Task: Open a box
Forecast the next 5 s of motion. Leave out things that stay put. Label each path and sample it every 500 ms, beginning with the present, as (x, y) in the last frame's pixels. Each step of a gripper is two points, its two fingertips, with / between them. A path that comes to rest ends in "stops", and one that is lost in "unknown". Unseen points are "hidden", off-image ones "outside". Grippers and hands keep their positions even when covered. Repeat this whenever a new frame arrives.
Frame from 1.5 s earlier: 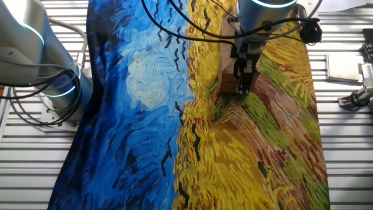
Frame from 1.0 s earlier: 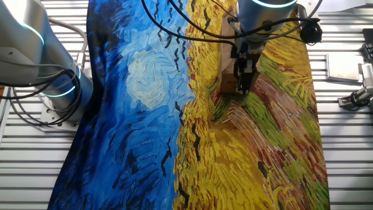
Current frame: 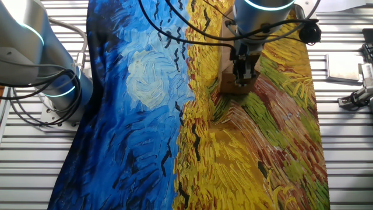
gripper: (237, 69)/(239, 82) (237, 76)/(237, 76) (238, 76)/(238, 76) (238, 76)/(238, 76) (238, 76)/(238, 76) (238, 76)/(238, 76) (237, 76)/(237, 76) (236, 77)/(236, 77) (241, 91)/(241, 91) (245, 95)/(245, 95) (245, 95)/(245, 95)

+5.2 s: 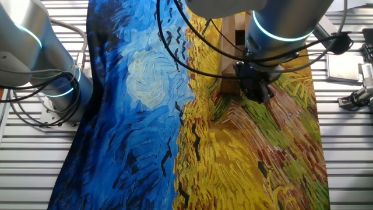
gripper: (245, 96)/(245, 96) (247, 90)/(247, 90) (249, 68)/(249, 68) (241, 62)/(241, 62) (228, 61)/(228, 61) (228, 61)/(228, 61) (227, 61)/(227, 61) (220, 56)/(220, 56) (214, 54)/(214, 54) (216, 60)/(216, 60) (214, 53)/(214, 53)

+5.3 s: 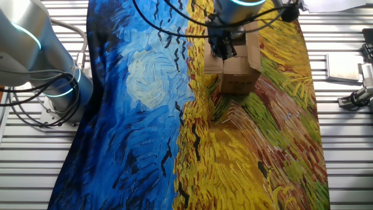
gripper: (215, 53)/(215, 53) (214, 54)/(214, 54) (214, 54)/(214, 54) (214, 54)/(214, 54) (223, 52)/(223, 52) (234, 51)/(234, 51) (246, 51)/(246, 51) (263, 49)/(263, 49) (268, 60)/(268, 60) (268, 59)/(268, 59) (263, 50)/(263, 50)

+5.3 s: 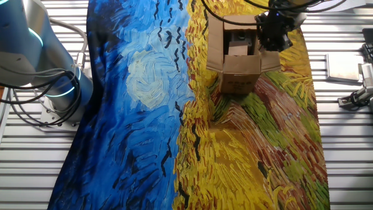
gripper: (261, 50)/(261, 50) (262, 50)/(262, 50) (262, 50)/(262, 50) (254, 48)/(254, 48) (242, 49)/(242, 49) (237, 54)/(237, 54) (237, 59)/(237, 59) (241, 63)/(241, 63) (240, 79)/(240, 79) (240, 84)/(240, 84) (241, 71)/(241, 71)

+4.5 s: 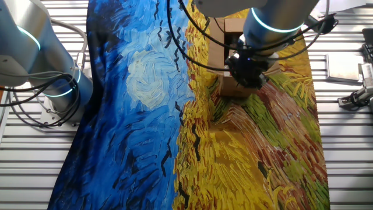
gripper: (239, 85)/(239, 85) (240, 75)/(240, 75) (246, 62)/(246, 62) (245, 63)/(245, 63) (244, 67)/(244, 67) (246, 54)/(246, 54) (244, 43)/(244, 43) (244, 47)/(244, 47) (244, 47)/(244, 47) (241, 44)/(241, 44) (243, 34)/(243, 34)

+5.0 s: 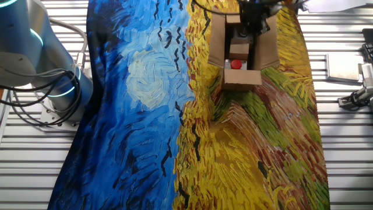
gripper: (243, 31)/(243, 31) (243, 19)/(243, 19) (247, 10)/(247, 10) (246, 9)/(246, 9) (246, 9)/(246, 9) (246, 9)/(246, 9) (246, 9)/(246, 9) (244, 5)/(244, 5) (245, 8)/(245, 8) stops

